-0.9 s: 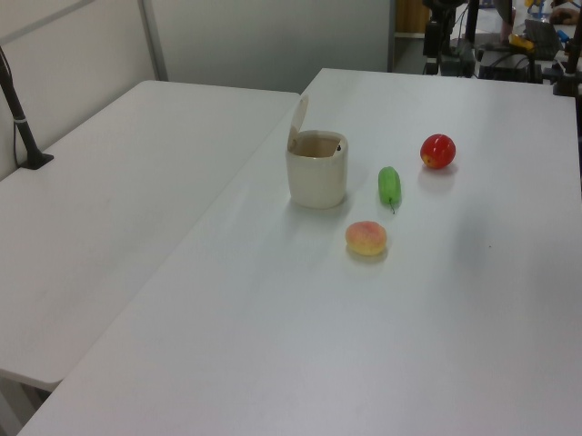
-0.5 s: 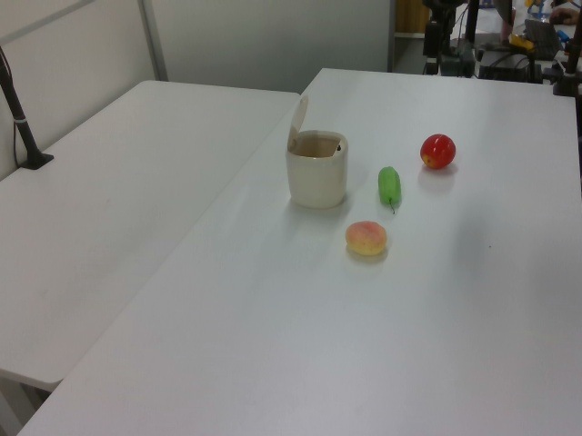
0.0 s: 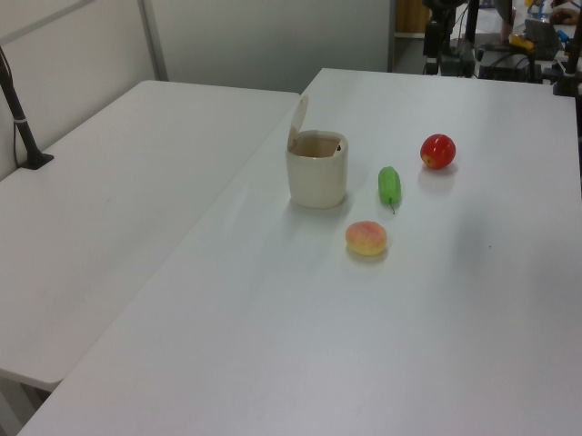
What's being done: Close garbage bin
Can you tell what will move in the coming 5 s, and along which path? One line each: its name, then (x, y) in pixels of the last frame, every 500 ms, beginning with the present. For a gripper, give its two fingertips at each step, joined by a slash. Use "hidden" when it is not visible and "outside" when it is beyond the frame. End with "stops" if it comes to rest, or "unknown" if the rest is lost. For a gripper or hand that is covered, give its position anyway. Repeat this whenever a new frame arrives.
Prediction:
gripper: (442, 54)/(431, 73) (441, 56)/(432, 75) (443, 60)/(434, 79) (440, 71)/(436, 79) (438, 77)/(438, 77) (405, 82)/(405, 82) (353, 72)/(353, 72) (316, 74)/(316, 74) (292, 84)/(292, 84) (289, 87)/(289, 88) (302, 101)/(302, 101)

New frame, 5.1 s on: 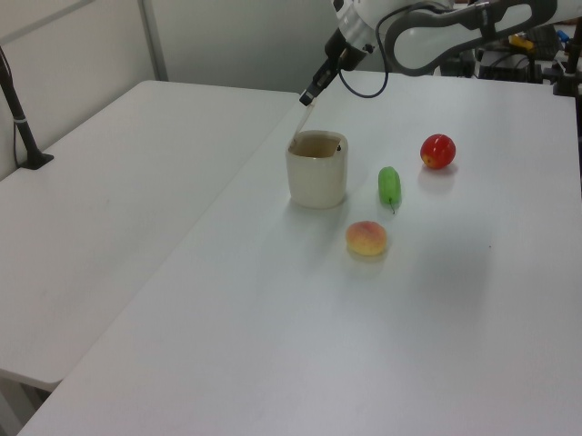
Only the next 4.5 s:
white garbage bin lid: (302, 124) (310, 132) (314, 140) (316, 144) stops
gripper: (305, 102)/(305, 102) (320, 117)/(320, 117) (328, 133)/(328, 133) (330, 144)/(330, 144) (330, 143)/(330, 143) (347, 116)/(347, 116) (399, 96)/(399, 96) (437, 84)/(437, 85) (444, 76)/(436, 94) unknown

